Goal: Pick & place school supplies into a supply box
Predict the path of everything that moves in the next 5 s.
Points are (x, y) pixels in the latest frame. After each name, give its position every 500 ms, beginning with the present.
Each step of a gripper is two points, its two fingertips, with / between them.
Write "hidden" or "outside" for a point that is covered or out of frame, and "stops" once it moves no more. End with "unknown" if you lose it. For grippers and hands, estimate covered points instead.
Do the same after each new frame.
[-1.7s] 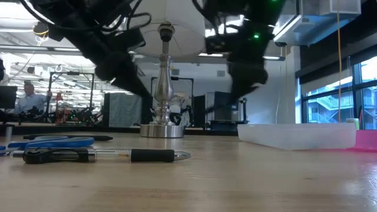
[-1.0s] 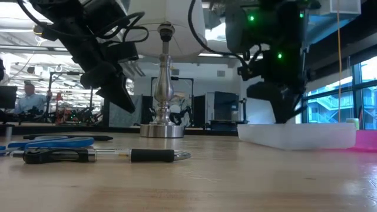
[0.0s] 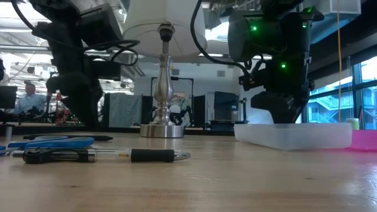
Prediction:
black pen: (68, 138) (68, 138) (68, 138) (69, 138) (81, 131) (136, 90) (169, 57) (175, 42) (176, 39) (179, 47) (202, 60)
robot's left gripper: (97, 128)/(94, 129) (92, 130)/(89, 131) (80, 142)/(77, 144) (81, 143)/(80, 143) (93, 136)/(92, 136) (152, 90)/(151, 90) (179, 43)/(178, 42) (183, 27)/(183, 27) (183, 28)/(183, 27) (183, 31)/(182, 30) (173, 65)/(169, 63)
robot's right gripper: (281, 138)/(286, 133) (281, 135)/(289, 129) (269, 107)/(276, 104) (267, 106)/(270, 106) (252, 78)/(253, 86) (230, 55)/(229, 65) (216, 27)/(215, 38) (188, 7)/(189, 19) (178, 10)/(179, 16) (178, 15)/(179, 17) (193, 44)/(194, 45)

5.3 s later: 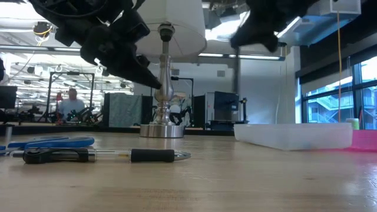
black pen: (237, 66) (290, 109) (291, 119) (291, 122) (290, 122) (289, 121) (289, 121) hidden hidden hidden hidden
clear pen with black grip: (101, 155) (101, 155) (101, 155) (101, 155) (101, 155) (101, 155) (101, 155) (103, 155) (111, 154) (120, 153) (132, 151)
robot's left gripper: (160, 86)/(156, 85) (159, 86)/(155, 84) (151, 95)/(149, 92) (141, 90)/(135, 85) (127, 80)/(117, 74) (114, 62)/(98, 52) (117, 94)/(98, 87) (103, 114)/(78, 113) (95, 160)/(68, 167) (104, 159)/(90, 165) (108, 155)/(105, 157)
robot's right gripper: (230, 42)/(231, 45) (271, 89)/(273, 91) (271, 113)/(273, 114) (270, 118)/(273, 119) (269, 118)/(271, 119) (267, 117)/(269, 118) (266, 117)/(269, 118) (264, 116)/(272, 119) (263, 116)/(273, 119) (263, 115)/(273, 119) (260, 106)/(270, 111)

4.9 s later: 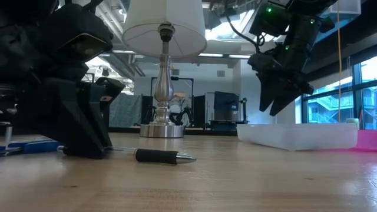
clear pen with black grip: (127, 154) (155, 140) (196, 104) (232, 71) (231, 72) (231, 70) (234, 75) (253, 89) (273, 103) (285, 111) hidden
robot's left gripper: (106, 157)/(103, 158) (130, 143)/(128, 144) (190, 90)/(188, 91) (214, 73)/(213, 75) (215, 72)/(214, 74) (213, 70)/(212, 73) (211, 61)/(210, 68) (190, 40)/(185, 39) (155, 79)/(149, 79) (155, 79)/(149, 79) (149, 84)/(143, 83)
robot's right gripper: (261, 111)/(271, 115) (238, 63)/(243, 77) (236, 30)/(236, 53) (245, 48)/(246, 73) (247, 58)/(249, 78) (249, 69)/(250, 74) (253, 77)/(253, 82) (253, 98)/(254, 101) (291, 105)/(293, 106) (300, 123)/(302, 123) (300, 133)/(302, 133)

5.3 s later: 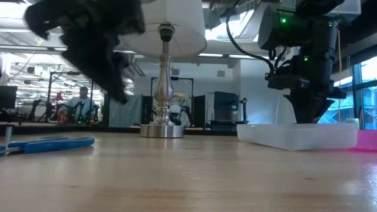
yellow pen: hidden hidden hidden hidden hidden hidden hidden hidden hidden (34, 59) (127, 14)
robot's left gripper: (124, 102)/(118, 100) (64, 97)/(61, 95) outside outside outside outside outside outside outside (49, 59)/(48, 56) outside
robot's right gripper: (301, 134)/(304, 134) (300, 134)/(307, 134) (299, 134)/(306, 134) (299, 134)/(306, 134) (297, 134)/(304, 134) (297, 134)/(304, 134) (296, 133)/(303, 134) (296, 133)/(303, 134) (294, 132)/(301, 132) (235, 92)/(239, 98) (203, 10)/(201, 21)

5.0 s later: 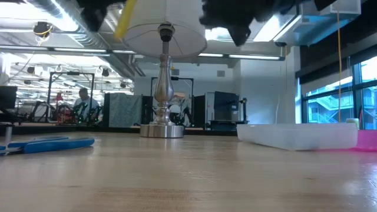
yellow pen: (127, 14) (171, 11) (184, 6) hidden hidden hidden hidden hidden hidden hidden (201, 20)
robot's left gripper: outside outside outside outside outside outside outside outside outside outside (177, 10)/outside
robot's right gripper: (203, 10)/(201, 21) outside/(199, 6) outside/(195, 6) outside outside outside outside outside outside outside (187, 10)/(187, 18)

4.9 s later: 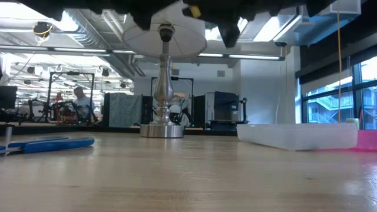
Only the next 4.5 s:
yellow pen: (193, 7) (237, 70) (272, 115) (288, 130) hidden hidden hidden hidden hidden hidden
blue-handled scissors: (42, 145) (42, 145) (42, 145) (42, 145) (42, 145) (42, 145) (41, 145) (29, 145) (24, 144) (24, 143)
robot's left gripper: outside (151, 66)/(146, 58) (148, 71)/(144, 62) (104, 108)/(101, 100) (71, 121)/(70, 112) (66, 129)/(68, 123) (61, 140)/(63, 138) (22, 151)/(21, 150) (26, 151)/(22, 151) (37, 146)/(28, 146)
robot's right gripper: (183, 0)/(183, 8) (236, 84)/(238, 89) (288, 123)/(292, 124) (304, 139)/(309, 139) (302, 139)/(310, 140) stops

